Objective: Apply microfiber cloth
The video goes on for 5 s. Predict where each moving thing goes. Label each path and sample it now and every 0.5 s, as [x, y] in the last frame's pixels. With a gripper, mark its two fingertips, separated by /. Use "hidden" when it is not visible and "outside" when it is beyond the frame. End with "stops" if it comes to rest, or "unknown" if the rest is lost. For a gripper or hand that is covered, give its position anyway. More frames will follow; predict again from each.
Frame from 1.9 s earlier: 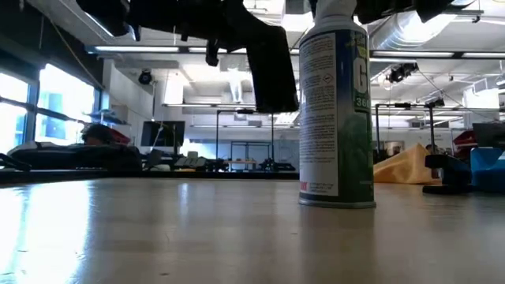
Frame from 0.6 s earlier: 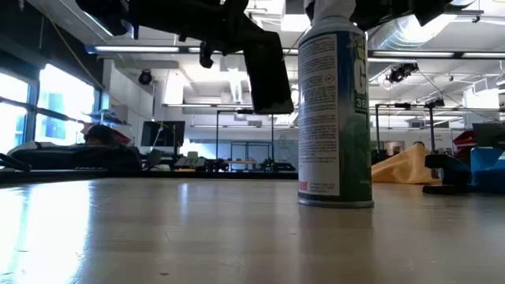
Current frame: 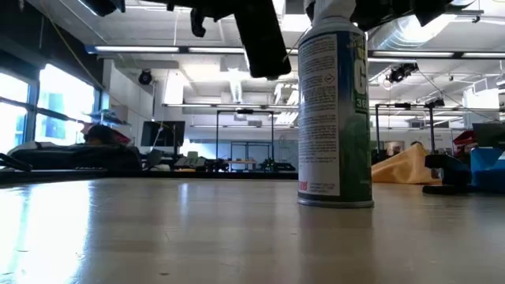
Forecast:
black smartphone: [261, 33] [281, 103] [266, 45] [240, 50] [252, 73] [269, 67] [271, 67] [269, 69] [269, 74] [272, 82] [274, 86]
left gripper: [252, 6]/[258, 3] [273, 75]/[279, 73] [258, 17]/[263, 15] [240, 25]/[246, 22] [246, 63]/[250, 58] [259, 62]/[263, 56] [259, 62]/[262, 55] [255, 64]/[259, 57] [254, 67]/[258, 61] [255, 74]/[260, 68] [256, 78]/[260, 72]
right gripper: [310, 19]/[333, 6] [310, 19]/[333, 6] [310, 19]/[333, 6] [311, 6]/[333, 1] [313, 4]/[334, 0] [311, 12]/[333, 2] [307, 20]/[332, 5] [303, 29]/[331, 8] [300, 34]/[330, 10] stops

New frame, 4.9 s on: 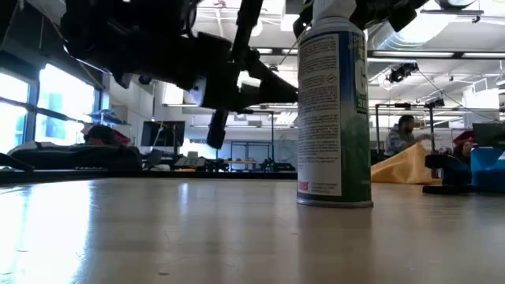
green spray can: [334, 96] [334, 96] [334, 96] [335, 96] [332, 96] [328, 96] [327, 96] [327, 96] [301, 100] [259, 109] [233, 120]
black smartphone: [275, 88] [271, 81] [267, 74] [270, 86] [250, 83] [209, 78] [171, 69] [162, 56] [161, 74] [138, 67] [134, 66]
left gripper: [256, 80]/[261, 73] [252, 73]/[257, 66] [248, 65]/[252, 59] [249, 76]/[254, 70] [235, 73]/[239, 67] [199, 63]/[204, 57] [165, 44]/[171, 40] [160, 21]/[165, 18] [158, 33]/[164, 31] [134, 23]/[140, 21] [131, 22]/[137, 20]
right gripper: [298, 36]/[329, 11] [298, 36]/[329, 11] [298, 36]/[329, 11] [300, 36]/[330, 11] outside outside outside [400, 35]/[417, 35] [330, 119]/[347, 116] [269, 151]/[282, 146] [235, 161]/[243, 145]

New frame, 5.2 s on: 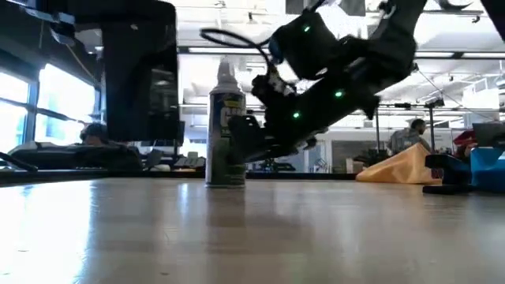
black smartphone: [140, 72] [191, 93] [205, 97] [206, 96] [208, 95] [209, 92] [211, 85] [213, 78] [228, 74] [234, 73] [234, 73]
orange microfiber cloth: [405, 167] [405, 167] [405, 167] [404, 169] [401, 174] [393, 165] [361, 115] [328, 66] [266, 41] [218, 37] [205, 46]
left gripper: [138, 28]/[144, 26] [189, 54]/[195, 52] [203, 62]/[208, 59] [203, 60]/[209, 57] [204, 59]/[209, 56] [204, 57]/[210, 54] [201, 53]/[207, 49] [198, 49]/[204, 44] [211, 57]/[215, 51] [217, 59]/[221, 53] [219, 57]/[223, 50]
right gripper: [227, 160]/[233, 144] [233, 156]/[238, 143] [299, 145]/[290, 118] [369, 165]/[380, 150] [396, 183]/[410, 174] [389, 170]/[395, 166] [360, 106]/[364, 99] [331, 43]/[334, 32] [262, 17]/[266, 9] [222, 21]/[225, 13] [216, 37]/[219, 28]

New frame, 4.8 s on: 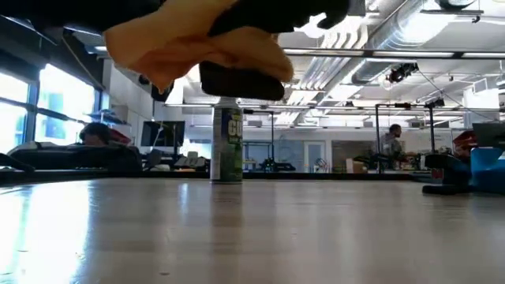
black smartphone: [234, 73] hidden [235, 54] hidden hidden [234, 60] [220, 46] [210, 44] [208, 45] [205, 35] [202, 19]
orange microfiber cloth: [196, 43] [219, 51] [196, 32] [206, 44] [224, 65] [235, 28] [245, 18] [232, 23] [210, 22] [229, 26] [275, 33]
left gripper: [218, 58]/[222, 52] [220, 54]/[224, 48] [218, 43]/[222, 37] [220, 52]/[223, 45] [222, 65]/[226, 58] [217, 45]/[221, 39] [207, 37]/[211, 30] [202, 39]/[205, 32] [201, 39]/[204, 32] [199, 30]/[202, 24] [196, 16]/[200, 9]
right gripper: [208, 35]/[211, 26] [228, 40]/[230, 31] [202, 11]/[206, 5] [213, 22]/[216, 15] [232, 44]/[234, 35] [231, 16]/[235, 11] [239, 7]/[242, 1] [228, 8]/[231, 1] [205, 5]/[209, 0] [224, 5]/[227, 0] [271, 8]/[273, 0]

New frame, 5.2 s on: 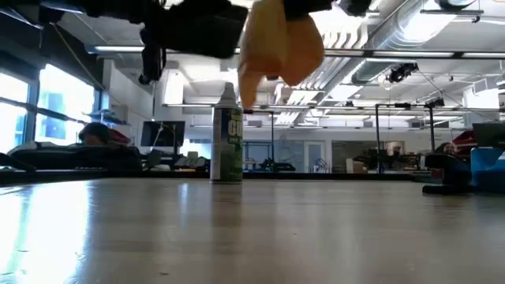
black smartphone: [207, 29] [206, 35] [211, 30] [217, 36] [223, 39] hidden [230, 30] hidden hidden [233, 16] hidden
orange microfiber cloth: [278, 46] [263, 28] [239, 33] [225, 22] [213, 13] [235, 51] [218, 8] [226, 42] [221, 32] [234, 2] [264, 49]
left gripper: [199, 21]/[202, 15] [199, 28]/[202, 22] [202, 28]/[205, 22] [206, 32]/[210, 26] [211, 35]/[214, 28] [213, 35]/[216, 28] [216, 28]/[219, 21] [217, 28]/[220, 21] [215, 23]/[219, 17] [216, 15]/[219, 9] [219, 5]/[223, 0]
right gripper: [279, 18]/[281, 9] [256, 2]/[260, 0] [227, 8]/[230, 1] [216, 4]/[220, 0] [203, 2]/[207, 0] [204, 13]/[208, 6] outside [201, 6]/[205, 0] outside outside [241, 8]/[245, 1]

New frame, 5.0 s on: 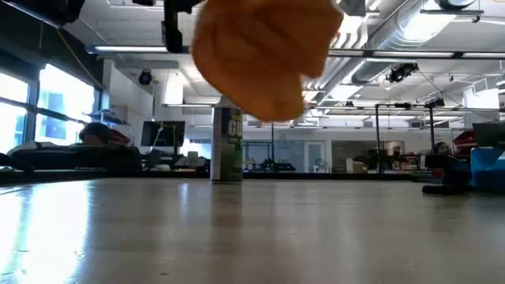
black smartphone: hidden hidden [234, 0] hidden [234, 11] [237, 20] hidden hidden hidden hidden hidden
orange microfiber cloth: [264, 49] [253, 8] [276, 8] [254, 26] [225, 14] [208, 14] [215, 33] [234, 19] [246, 36] [258, 53] [268, 67]
left gripper: [219, 5]/[223, 0] [217, 4]/[220, 0] [216, 3]/[219, 0] [218, 5]/[221, 0] [219, 10]/[222, 4] [220, 20]/[224, 13] [223, 24]/[226, 18] [227, 18]/[230, 12] [231, 17]/[234, 11] [235, 16]/[238, 10] [238, 16]/[241, 9]
right gripper: [241, 8]/[245, 1] outside outside [242, 4]/[246, 0] outside [211, 5]/[214, 0] [217, 7]/[220, 0] outside outside outside [282, 19]/[286, 9]

